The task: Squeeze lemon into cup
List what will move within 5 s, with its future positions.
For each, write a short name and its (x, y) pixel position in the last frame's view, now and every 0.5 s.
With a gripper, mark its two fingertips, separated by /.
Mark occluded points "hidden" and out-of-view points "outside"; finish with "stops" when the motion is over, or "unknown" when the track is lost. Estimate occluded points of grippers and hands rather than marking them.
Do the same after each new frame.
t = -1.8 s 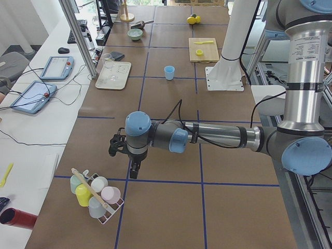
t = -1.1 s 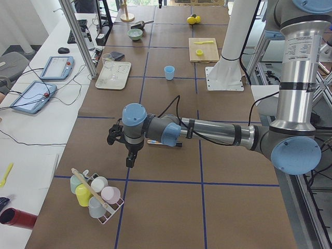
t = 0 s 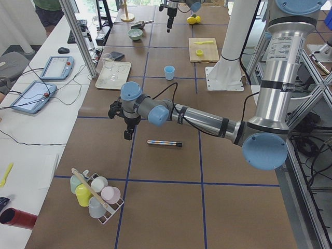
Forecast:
robot's left gripper: (130, 139)/(136, 125) (134, 137)/(140, 124) (135, 136)/(141, 123) stops
robot's right gripper: (167, 33)/(169, 30) (181, 44)/(182, 40) (193, 52)/(193, 47) (198, 54)/(197, 48) (199, 55)/(198, 49) (199, 55)/(198, 49) (198, 54)/(198, 49) (199, 56)/(198, 50) stops

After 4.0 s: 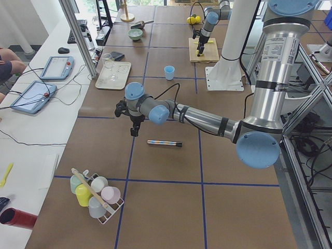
yellow lemon slice: (199, 52) (199, 52) (199, 52) (199, 53) (198, 53) (198, 53) (197, 53) (195, 53) (194, 53) (193, 52) (192, 50)
robot's right gripper: (198, 57)/(197, 51) (197, 57)/(197, 51) (197, 57)/(197, 51) (197, 57)/(197, 51) (197, 57)/(197, 50) (197, 57)/(197, 52) (197, 56)/(196, 53) (196, 56)/(196, 53) (195, 55)/(195, 54) (194, 52)/(194, 52) (194, 49)/(194, 48)

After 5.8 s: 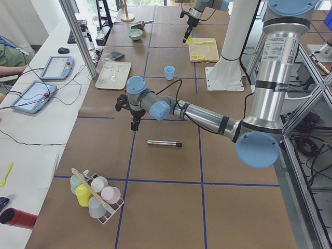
yellow lemon slice: (189, 41) (180, 47) (172, 56) (166, 63) hidden hidden hidden hidden hidden hidden hidden
robot's left gripper: (136, 130)/(142, 117) (136, 130)/(142, 116) (136, 130)/(142, 117) (136, 130)/(142, 117) (136, 130)/(142, 117) (136, 130)/(142, 117) (136, 130)/(142, 117) (142, 134)/(146, 121) (149, 143)/(152, 130) (155, 147)/(158, 134) (157, 149)/(160, 136)
robot's right gripper: (184, 44)/(184, 43) (171, 50)/(171, 50) (161, 63)/(161, 63) (161, 67)/(162, 66) (163, 67)/(163, 67) (162, 68)/(164, 65) (163, 64)/(166, 58) (160, 42)/(161, 36) (153, 18)/(153, 12) (155, 7)/(154, 2) (155, 5)/(154, 1)

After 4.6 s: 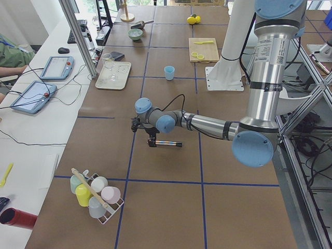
steel muddler with black tip: (164, 143) (164, 143) (164, 143) (164, 143) (164, 144) (158, 136) (147, 123) (139, 103) (140, 75) (142, 50) (145, 42)
robot's left gripper: (156, 147)/(159, 134) (157, 149)/(160, 137) (157, 150)/(160, 138) (158, 148)/(160, 141) (159, 147)/(160, 142) (156, 137)/(157, 133) (136, 120)/(138, 116) (128, 85)/(129, 81) (137, 66)/(138, 62) (137, 49)/(139, 45) (143, 36)/(145, 33)
robot's right gripper: (155, 6)/(154, 2) (155, 5)/(154, 1) (155, 5)/(154, 1) (155, 4)/(154, 0) (155, 3)/outside (154, 3)/outside (155, 4)/outside (157, 5)/(157, 1) (158, 5)/(158, 1) (158, 4)/outside (158, 2)/outside

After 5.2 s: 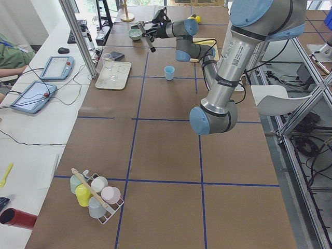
steel muddler with black tip: (147, 37) (155, 44) (164, 51) (168, 56) (168, 59) (168, 63) (168, 60) (169, 50) (169, 46) (167, 53) (165, 63)
robot's left gripper: (148, 38)/(150, 35) (160, 44)/(162, 42) (165, 51)/(167, 48) (165, 54)/(167, 52) (165, 57)/(166, 55) (165, 60)/(166, 58) (165, 62)/(167, 59) (166, 53)/(168, 51) (165, 38)/(168, 35) (161, 48)/(164, 47) (164, 62)/(167, 60)
robot's right gripper: (160, 0)/outside outside stops

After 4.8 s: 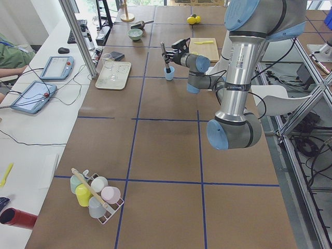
steel muddler with black tip: (165, 58) (164, 73) (166, 87) (168, 101) (170, 114) (167, 119) (164, 124) (163, 126) stops
robot's left gripper: (163, 58)/(167, 56) (160, 70)/(163, 68) (161, 83)/(163, 80) (165, 99)/(166, 95) (164, 120)/(164, 116) (162, 127)/(162, 123) (158, 128)/(158, 125) (157, 128)/(157, 125) (158, 129)/(158, 126) (157, 130)/(158, 121) (148, 121)/(150, 109)

